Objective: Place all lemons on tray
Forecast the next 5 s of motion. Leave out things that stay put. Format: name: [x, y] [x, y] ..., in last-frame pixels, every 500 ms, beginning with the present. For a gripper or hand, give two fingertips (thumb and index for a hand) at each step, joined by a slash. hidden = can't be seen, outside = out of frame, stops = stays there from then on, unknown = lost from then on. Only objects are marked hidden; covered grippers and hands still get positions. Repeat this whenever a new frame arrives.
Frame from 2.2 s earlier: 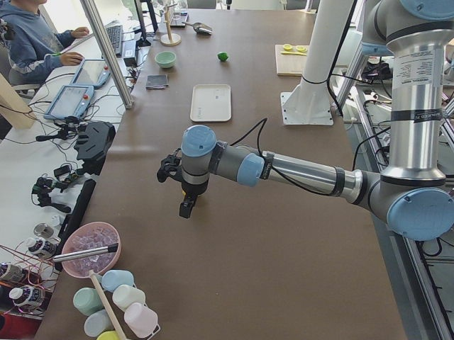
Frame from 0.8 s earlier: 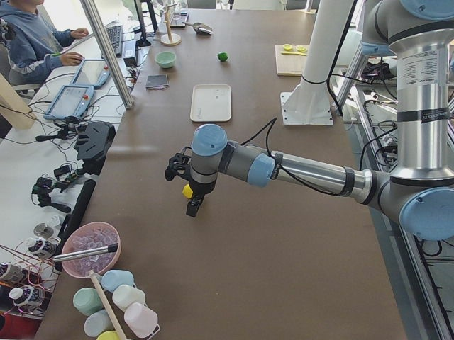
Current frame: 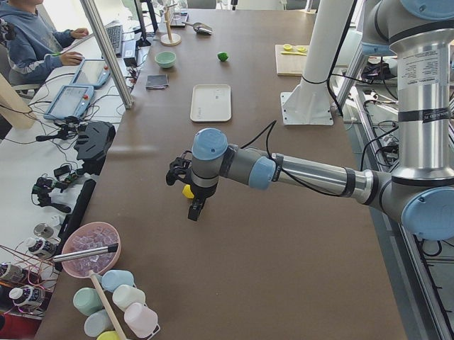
green lime: [223, 57] [223, 57] [223, 57] [223, 57] [223, 57] [222, 57] [222, 57] [221, 58] [219, 69] [216, 81] [216, 85]
hand on the right: [84, 34]/[89, 33] [94, 33]/[100, 32] [104, 31]/[111, 32] [111, 30]/[120, 31] [111, 30]/[120, 31] [111, 30]/[120, 31] [111, 30]/[119, 31] [111, 30]/[118, 31] [110, 29]/[118, 30] [109, 28]/[117, 29] [98, 35]/[105, 39]
robot's left gripper: [195, 218]/[205, 196] [198, 221]/[208, 199] [199, 220]/[208, 198] [200, 221]/[209, 199] [198, 218]/[206, 196] [189, 212]/[197, 191] [182, 208]/[190, 188] [188, 205]/[195, 186] [187, 196]/[191, 177] [185, 192]/[187, 175] [188, 197]/[188, 179]
robot's right gripper: [233, 12]/[231, 7] [232, 13]/[230, 8] [229, 19]/[228, 14] [221, 32]/[221, 27] [218, 45]/[220, 40] [221, 55]/[223, 49] [221, 60]/[223, 55] [220, 61]/[221, 57] [217, 70]/[218, 67] [215, 84]/[216, 81] [215, 90]/[215, 86]

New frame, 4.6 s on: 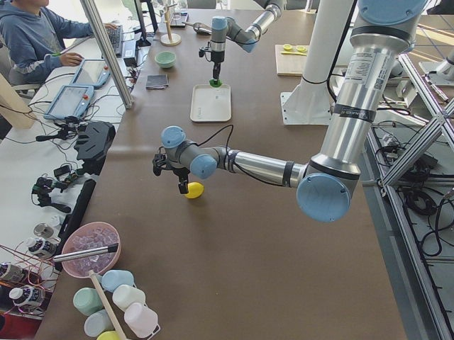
yellow lemon: [193, 190] [193, 190] [193, 188] [192, 178] [190, 144] [200, 118] [207, 107] [209, 107] [210, 107] hidden hidden
hand on the right: [109, 28]/[117, 28] [96, 37]/[103, 41] [92, 42]/[99, 47] [94, 44]/[100, 48] outside [85, 20]/[92, 19] [104, 22]/[112, 22] [105, 24]/[113, 25] stops
robot's left gripper: [186, 193]/[187, 175] [189, 197]/[189, 179] [192, 199]/[192, 182] [192, 188]/[191, 176] [191, 151]/[190, 139] [202, 123]/[201, 112] [208, 113]/[207, 103] [210, 112]/[209, 102] [210, 114]/[209, 101] [202, 130]/[205, 117] [188, 174]/[197, 158]
robot's right gripper: [215, 86]/[216, 82] [215, 90]/[215, 86] [213, 91]/[215, 85] [211, 88]/[213, 82] [206, 76]/[208, 70] [207, 63]/[209, 58] [212, 58]/[214, 52] [213, 58]/[215, 52] [215, 57]/[216, 51] [215, 44]/[215, 38] [218, 22]/[217, 16]

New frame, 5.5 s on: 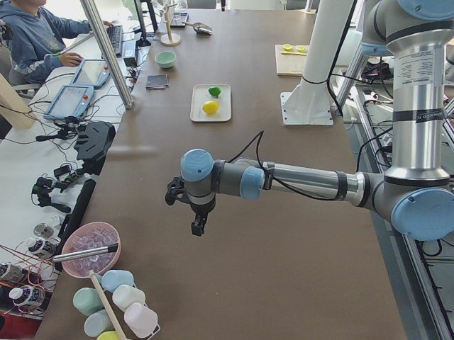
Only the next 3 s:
robot's left gripper: [200, 232]/[209, 209] [200, 242]/[209, 219] [198, 232]/[208, 209] [202, 234]/[210, 210] [204, 237]/[212, 212] [203, 235]/[211, 211] [201, 233]/[210, 209]

